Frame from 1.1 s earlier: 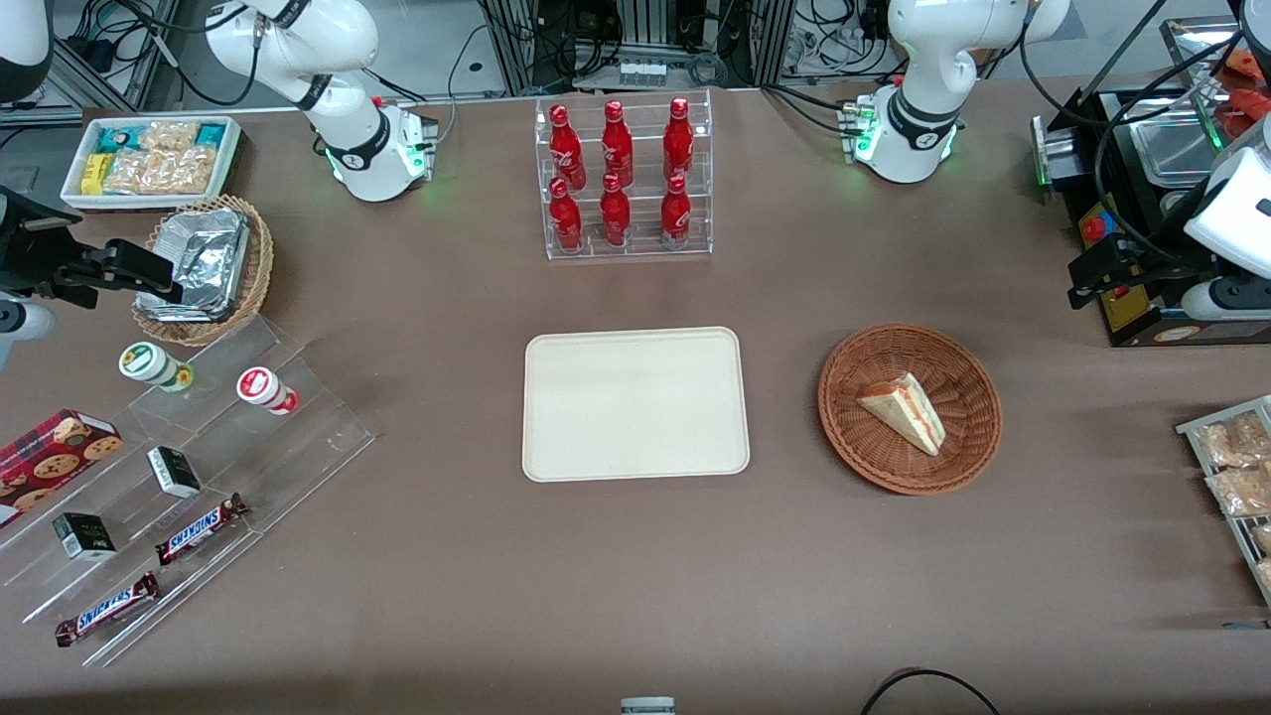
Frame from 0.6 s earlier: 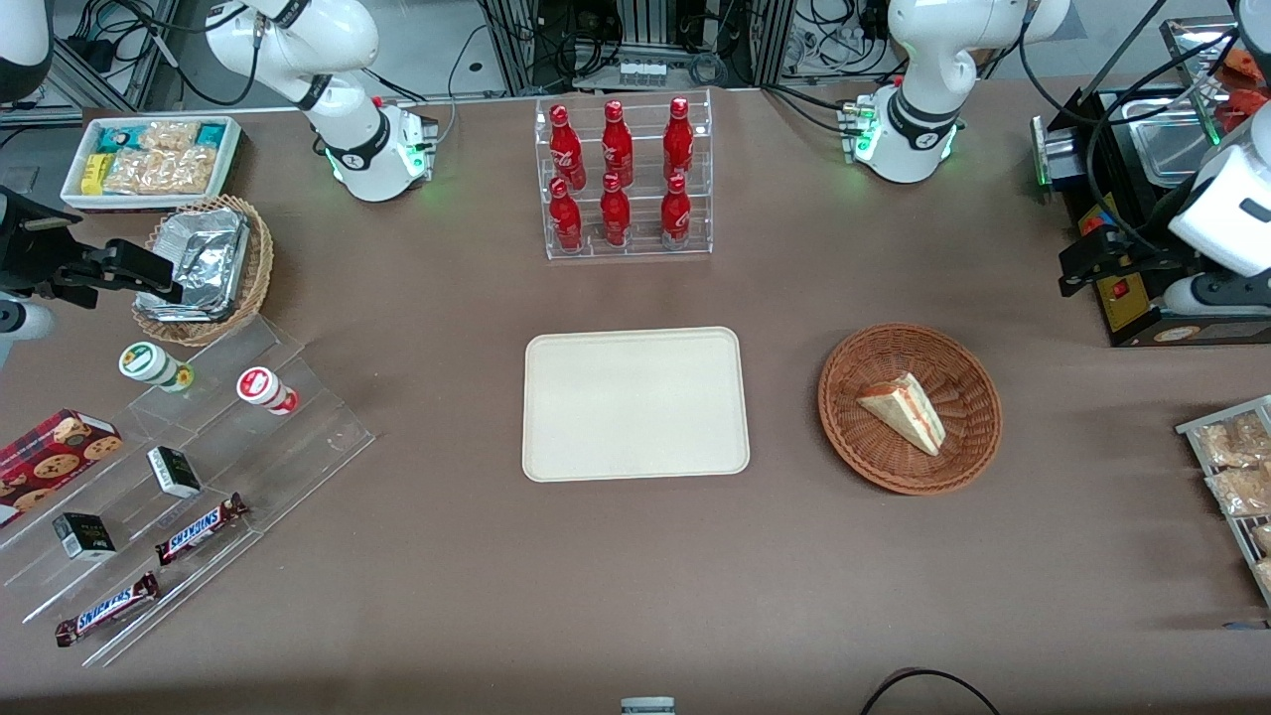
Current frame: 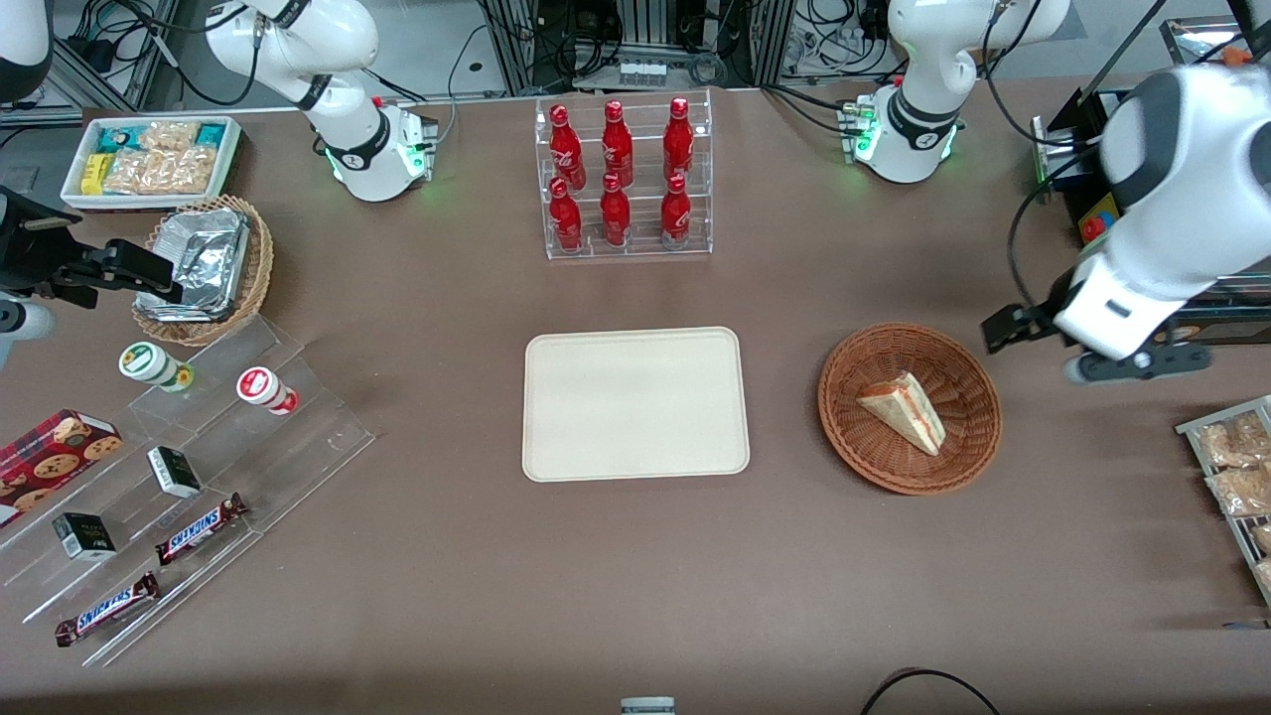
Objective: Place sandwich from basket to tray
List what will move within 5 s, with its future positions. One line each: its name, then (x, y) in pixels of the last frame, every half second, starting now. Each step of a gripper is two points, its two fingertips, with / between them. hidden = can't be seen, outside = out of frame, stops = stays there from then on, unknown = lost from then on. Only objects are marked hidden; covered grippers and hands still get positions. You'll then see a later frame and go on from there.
triangular sandwich: (904, 411) (904, 411) (904, 411) (904, 411) (904, 412) (905, 414) (823, 406) (691, 390) (644, 393) (632, 393) (632, 393)
gripper: (990, 349)/(1059, 341) (914, 383)/(963, 356) (883, 396)/(922, 362) (881, 403)/(917, 369) (892, 403)/(914, 382) (913, 401)/(920, 394) (800, 378)/(811, 373) (680, 360)/(689, 358) (640, 370)/(648, 369) (630, 368)/(638, 368) (610, 371)/(654, 370)

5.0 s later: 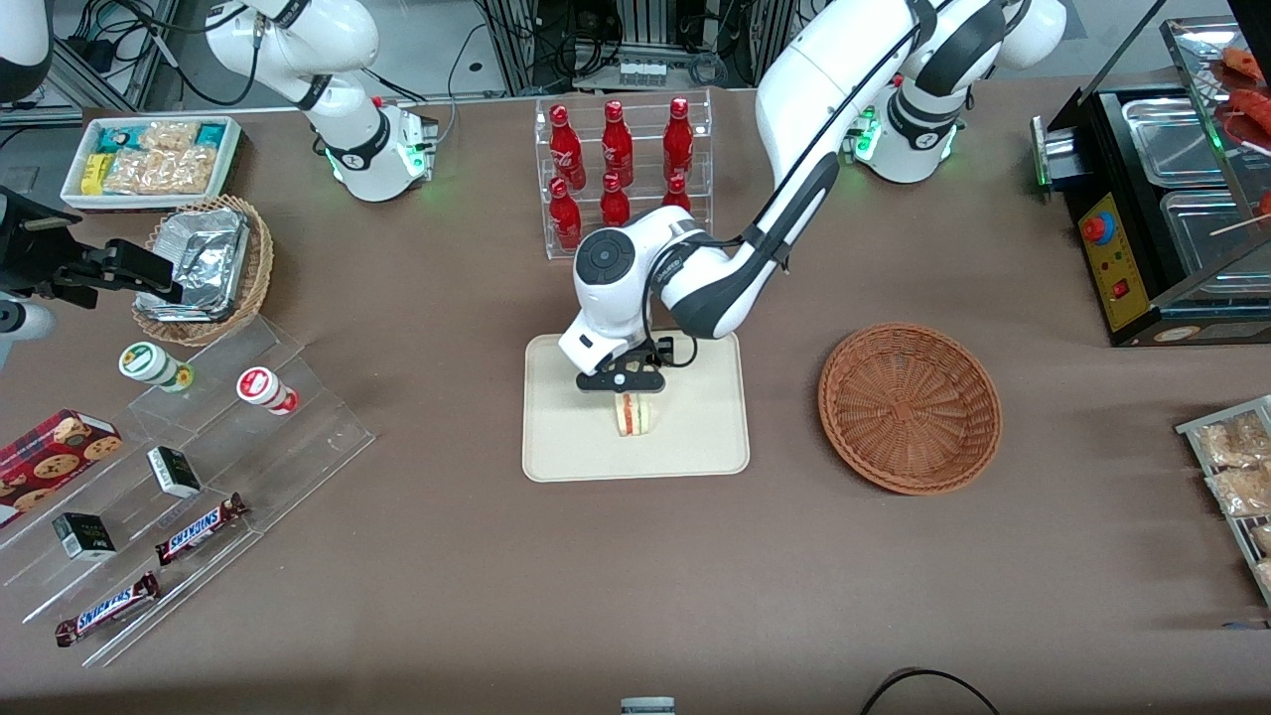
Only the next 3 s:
gripper: (608, 371)/(654, 371) (636, 386)/(696, 376) (766, 404)/(832, 380) (920, 346)/(996, 327) (1005, 280)/(1089, 278) (1068, 285)/(1157, 284) (1095, 295)/(1187, 296)

